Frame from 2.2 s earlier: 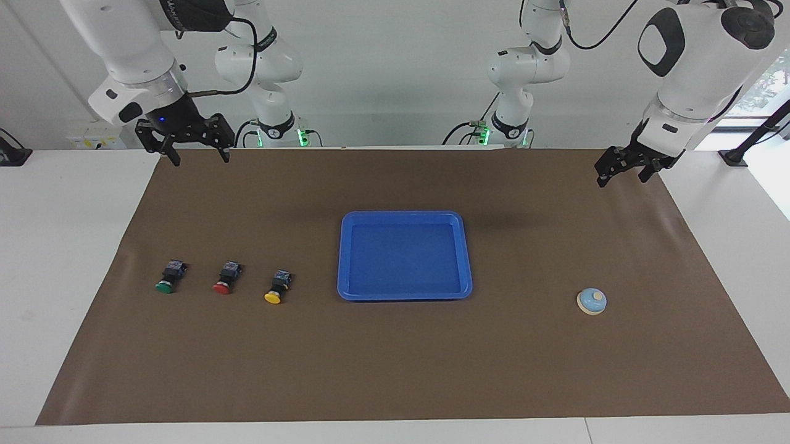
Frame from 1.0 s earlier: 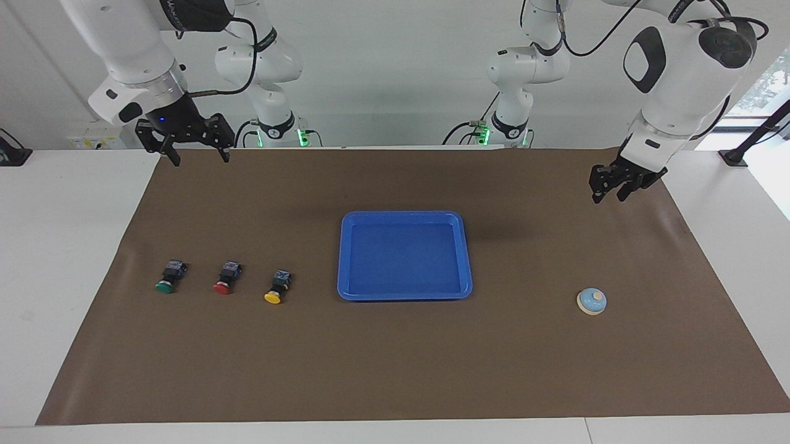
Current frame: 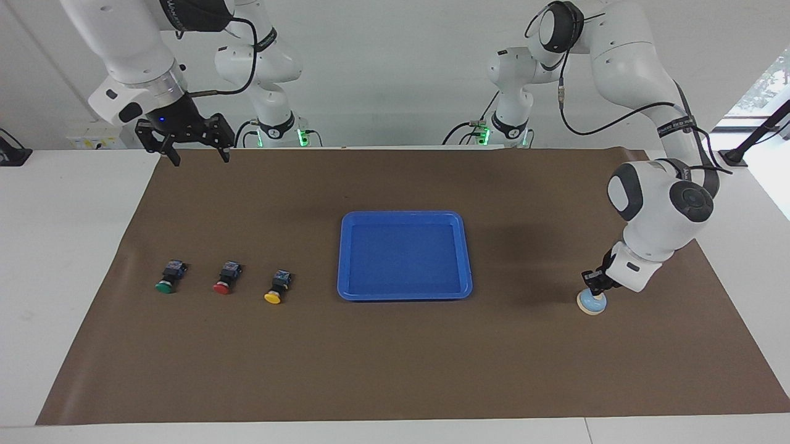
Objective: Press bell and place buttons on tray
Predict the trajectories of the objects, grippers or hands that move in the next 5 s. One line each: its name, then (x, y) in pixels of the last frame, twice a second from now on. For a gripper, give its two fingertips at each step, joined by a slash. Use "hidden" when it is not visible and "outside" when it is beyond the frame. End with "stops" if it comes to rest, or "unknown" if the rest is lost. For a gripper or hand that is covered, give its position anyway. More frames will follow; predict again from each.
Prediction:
robot's left gripper: (599, 291)/(600, 291) (605, 292)/(605, 292) (603, 294)/(603, 294) (603, 292)/(604, 292) (614, 256)/(633, 253) (610, 201)/(648, 195) (602, 188)/(640, 182) (598, 181)/(637, 176) stops
robot's right gripper: (179, 161)/(225, 158) (179, 161)/(225, 158) (179, 161)/(225, 158) (174, 161)/(219, 158) (171, 160)/(217, 157) (187, 180)/(231, 178) (231, 236)/(269, 238) (259, 273)/(292, 278) (262, 279)/(294, 284) (275, 284)/(289, 286) (275, 277)/(290, 280)

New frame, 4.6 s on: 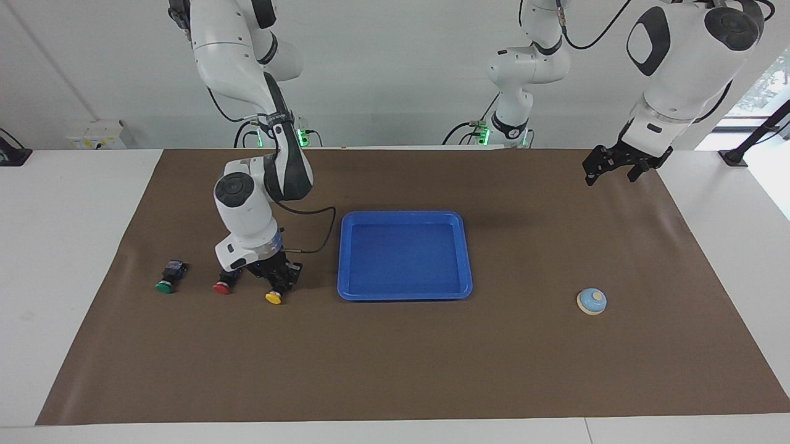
yellow push button: (278, 287) (279, 281) (327, 270) (369, 261) stops
red push button: (227, 277) (227, 277) (227, 277) (227, 277) (227, 277) (227, 277) (227, 277) (227, 277) (227, 277) (226, 278) (259, 270)
robot's right gripper: (275, 284)/(289, 287) (287, 270)/(303, 272) (352, 248)/(367, 249) (364, 260)/(379, 260) (362, 262)/(379, 263) (329, 253)/(364, 258) (221, 258)/(258, 266) (205, 265)/(238, 273) (216, 267)/(246, 274) (223, 271)/(237, 274) (244, 264)/(260, 266)

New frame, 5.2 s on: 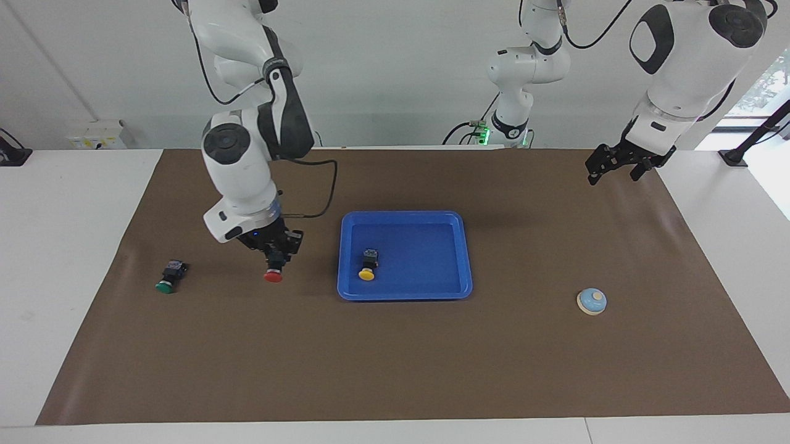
red push button: (275, 265) (379, 248) (403, 260) stops
green push button: (170, 276) (170, 276) (170, 276) (170, 276) (170, 276) (170, 276) (170, 276) (170, 276) (170, 276) (174, 276) (198, 273)
robot's right gripper: (273, 256)/(289, 257) (376, 238)/(392, 239) (395, 255)/(410, 255) (398, 249)/(412, 250) (383, 243)/(416, 246) (269, 244)/(307, 254) (156, 257)/(193, 264) (149, 262)/(182, 269) (155, 270)/(188, 276) (170, 276)/(183, 278) (189, 272)/(204, 273)

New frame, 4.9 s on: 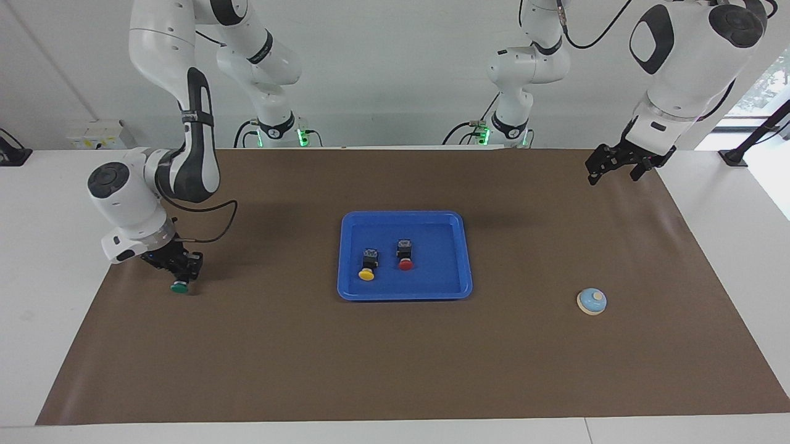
green push button: (184, 276) (239, 265) (318, 246) (428, 236) (431, 245) stops
robot's left gripper: (596, 180)/(635, 175) (596, 180)/(635, 175) (596, 180)/(635, 175) (596, 180)/(635, 175) (596, 180)/(635, 175) (596, 180)/(635, 175) (596, 180)/(635, 175) (596, 180)/(635, 175) (596, 180)/(635, 175) (596, 180)/(635, 175) (603, 196)/(625, 193)
robot's right gripper: (179, 275)/(194, 276) (253, 255)/(269, 258) (366, 229)/(382, 231) (420, 235)/(435, 236) (424, 246)/(439, 247) (423, 244)/(444, 246) (412, 236)/(446, 240) (348, 241)/(385, 251) (268, 242)/(310, 248) (197, 220)/(242, 220) (171, 169)/(218, 165)

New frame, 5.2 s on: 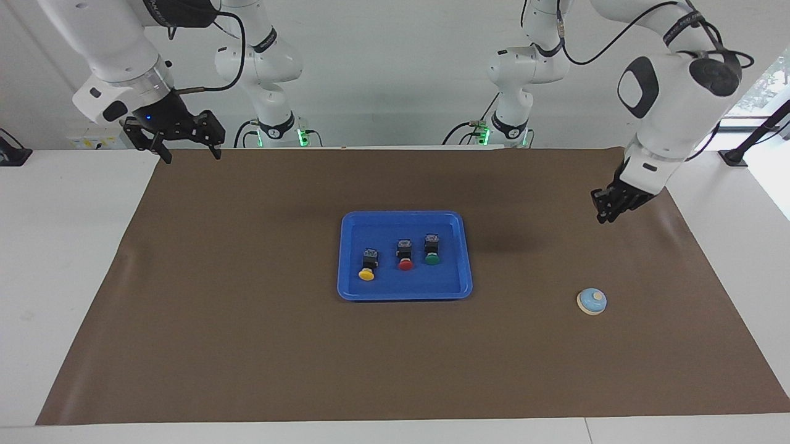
robot's left gripper: (604, 218)/(614, 217) (607, 284)/(607, 284) (604, 291)/(604, 291) (611, 291)/(612, 291) (605, 295)/(605, 295) (604, 295)/(604, 295) (619, 250)/(626, 249) (604, 191)/(642, 186) (590, 193)/(629, 189) (587, 199)/(626, 195) (584, 195)/(622, 194)

